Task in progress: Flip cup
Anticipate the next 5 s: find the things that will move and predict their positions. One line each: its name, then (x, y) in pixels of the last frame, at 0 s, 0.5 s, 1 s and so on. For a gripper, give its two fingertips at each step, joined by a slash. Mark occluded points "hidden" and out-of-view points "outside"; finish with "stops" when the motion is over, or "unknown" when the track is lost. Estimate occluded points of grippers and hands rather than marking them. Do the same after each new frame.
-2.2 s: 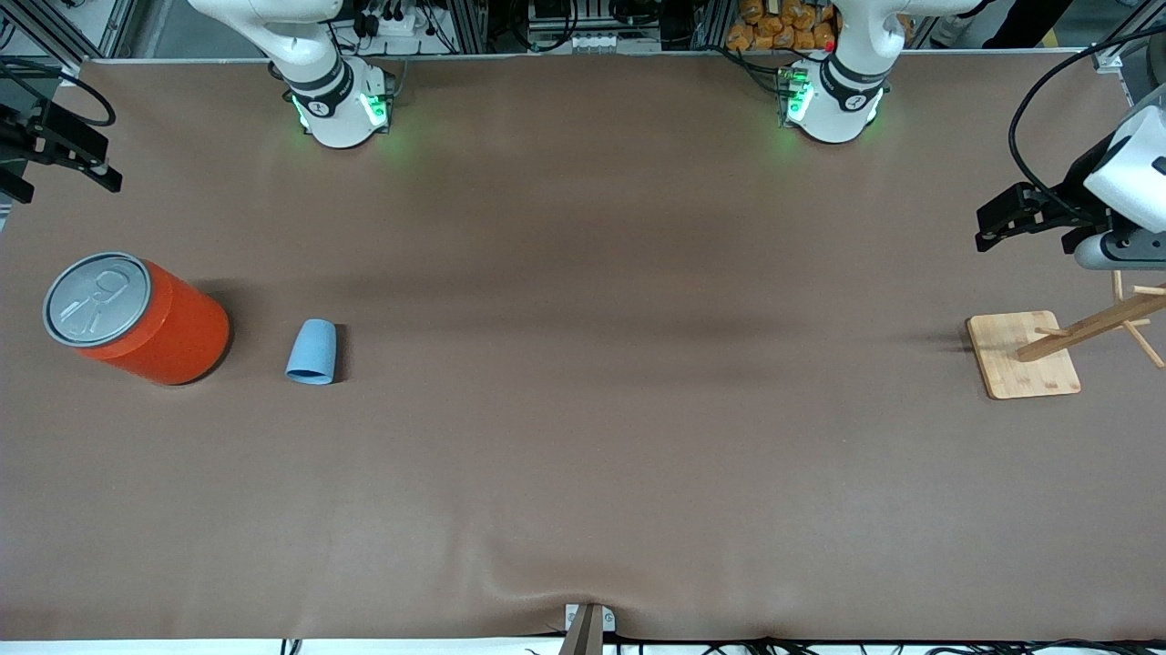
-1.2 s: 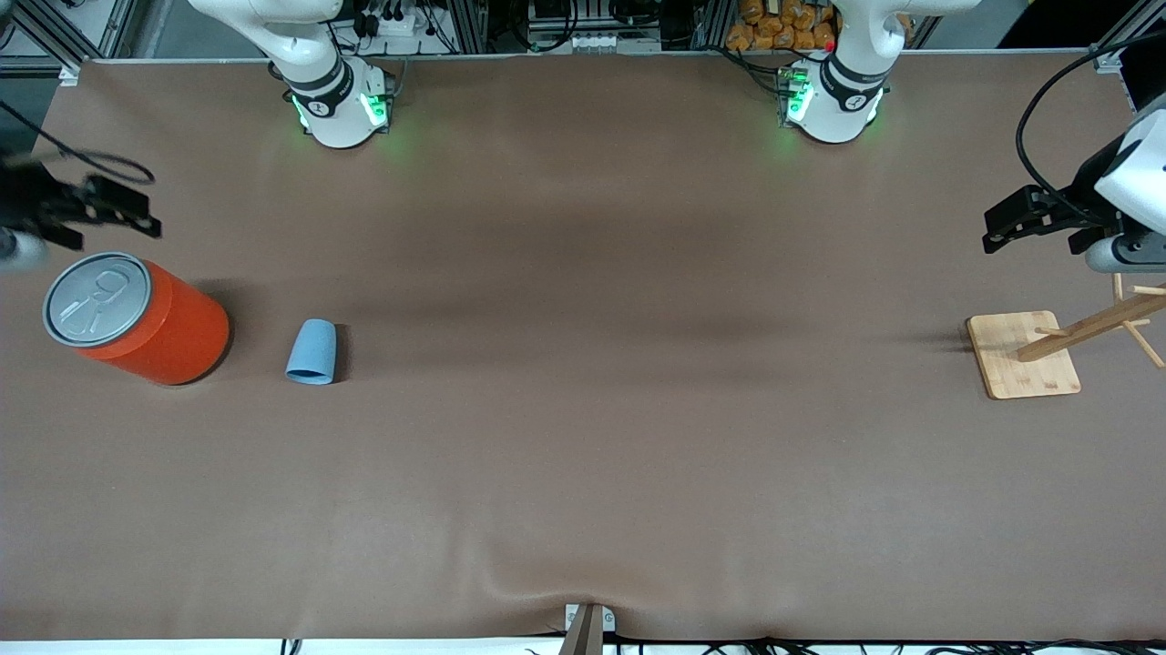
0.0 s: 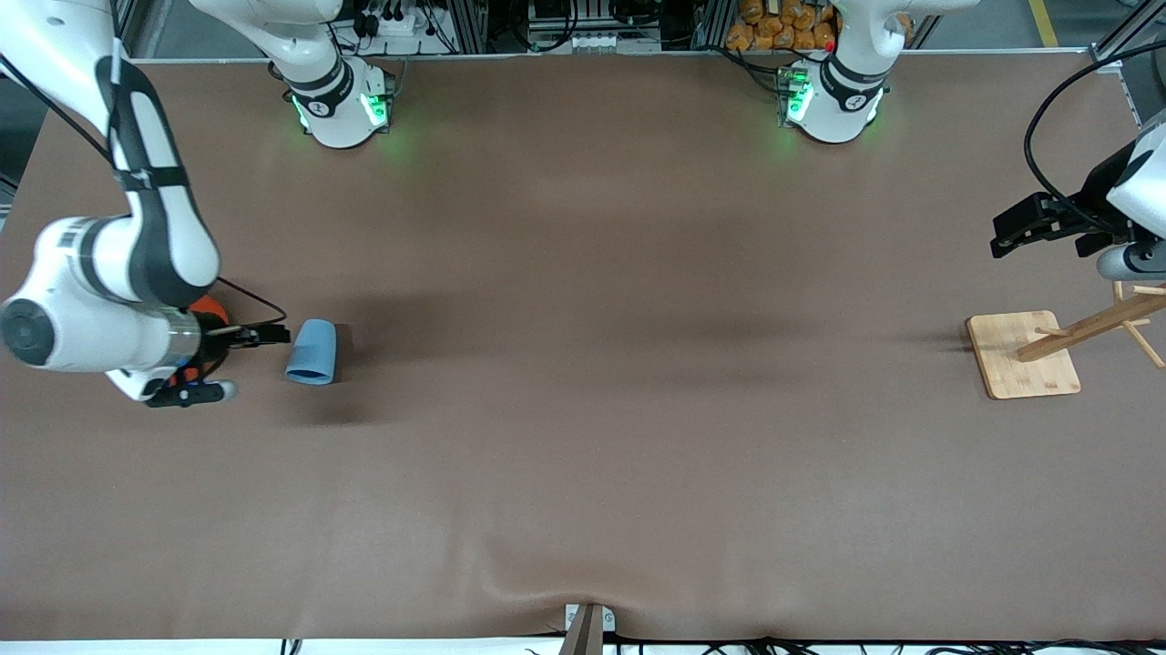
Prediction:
blue cup: (313, 351) (314, 351) (321, 357) (339, 377) (472, 392) (575, 373) (604, 357) stops
robot's left gripper: (997, 252)/(1074, 250) (996, 252)/(1074, 250) (995, 252)/(1073, 250) (995, 252)/(1073, 250) (994, 252)/(1072, 250) (993, 251)/(1072, 250) (985, 260)/(1061, 258) (965, 305)/(1031, 299) (960, 324)/(1020, 316) (882, 353)/(934, 349) (780, 356)/(822, 356)
robot's right gripper: (239, 342)/(286, 337) (281, 354)/(325, 348) (297, 360)/(333, 351) (311, 387)/(346, 362) (465, 406)/(492, 368) (569, 392)/(578, 352) (608, 369)/(615, 332) (609, 369)/(615, 333) (605, 373)/(610, 337) (601, 377)/(608, 334) (599, 372)/(606, 327)

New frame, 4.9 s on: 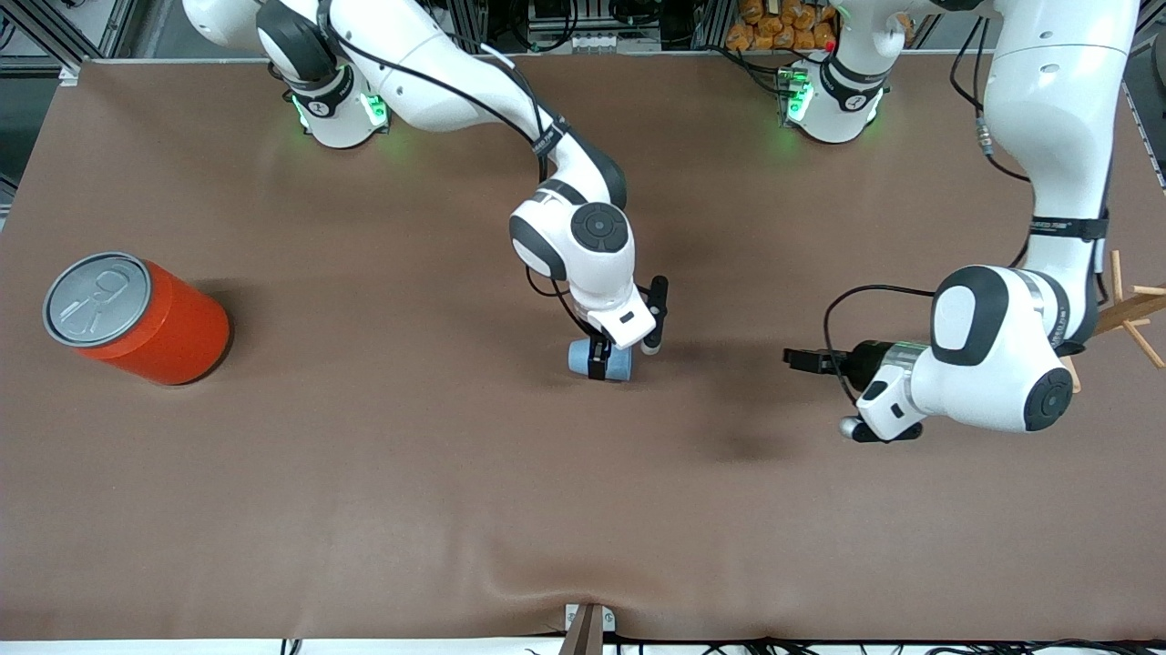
robot's left gripper: (788, 356)/(831, 356) (734, 365)/(768, 361) (624, 337)/(663, 339) (615, 332)/(648, 333) (618, 354)/(646, 353) (599, 359)/(628, 358) (604, 366)/(632, 364) (603, 362)/(631, 361) (588, 363)/(615, 361) (576, 360)/(604, 357) (581, 368)/(596, 366)
robot's right gripper: (600, 375)/(607, 330) (579, 367)/(593, 318) (368, 446)/(417, 395) (188, 417)/(248, 375) (93, 292)/(160, 281) (81, 207)/(149, 216) (67, 185)/(136, 194) (56, 183)/(126, 193) (42, 184)/(114, 191) (4, 190)/(93, 183) (3, 187)/(92, 181)

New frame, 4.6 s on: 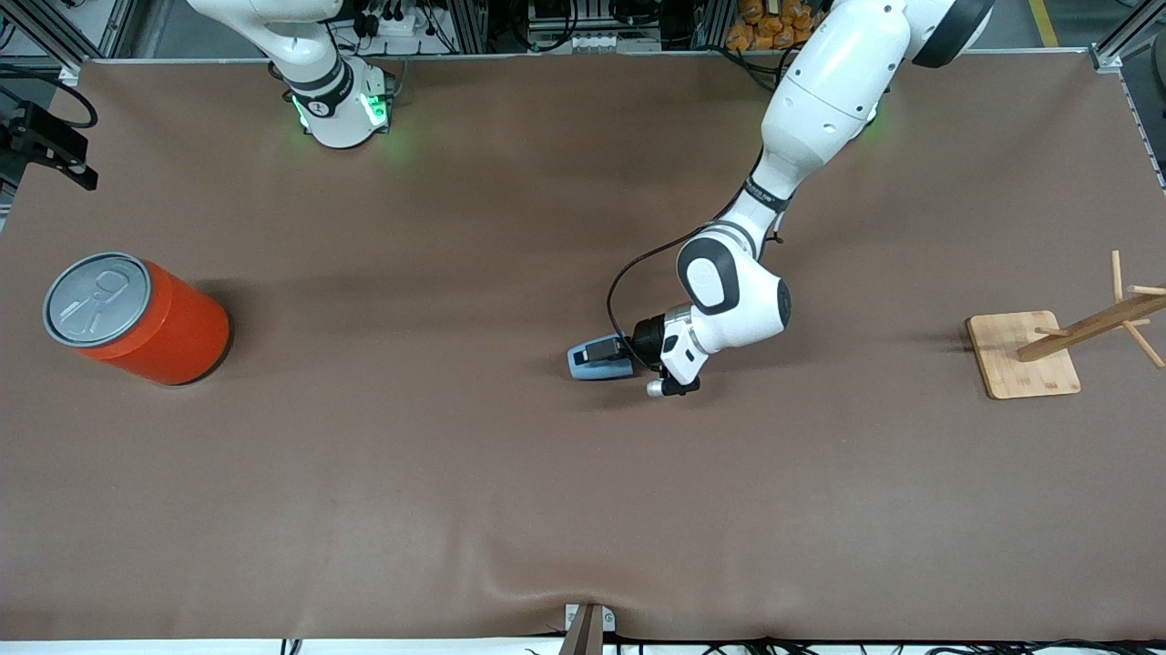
blue cup: (601, 358) (598, 363) (620, 386) (690, 407) (762, 420) (827, 403) (887, 395) (907, 398) (912, 406) (917, 413) (919, 414)
robot's left gripper: (575, 361)/(603, 358) (581, 370)/(591, 369) (597, 388)/(599, 388) (665, 421)/(668, 420) (741, 425)/(744, 425) (807, 394)/(811, 395) (866, 389)/(871, 389) (889, 398)/(894, 398) (894, 418)/(898, 417) (889, 420)/(899, 419) (887, 423)/(936, 421)
robot's right gripper: (2, 189)/(91, 183) (4, 187)/(93, 181) (12, 180)/(99, 173) (13, 179)/(100, 172) (13, 179)/(99, 172) (13, 179)/(100, 172) (15, 179)/(101, 172) stops

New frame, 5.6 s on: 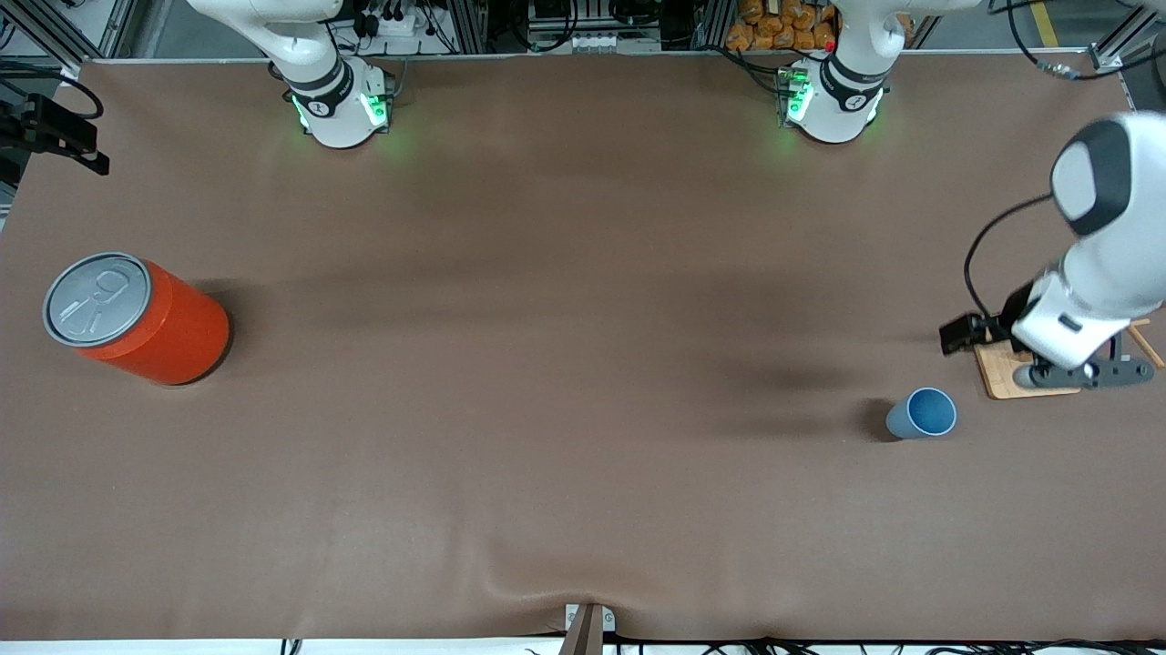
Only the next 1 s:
robot's left gripper: (947, 352)/(1010, 349) (959, 275)/(1031, 275) (968, 244)/(1045, 246)

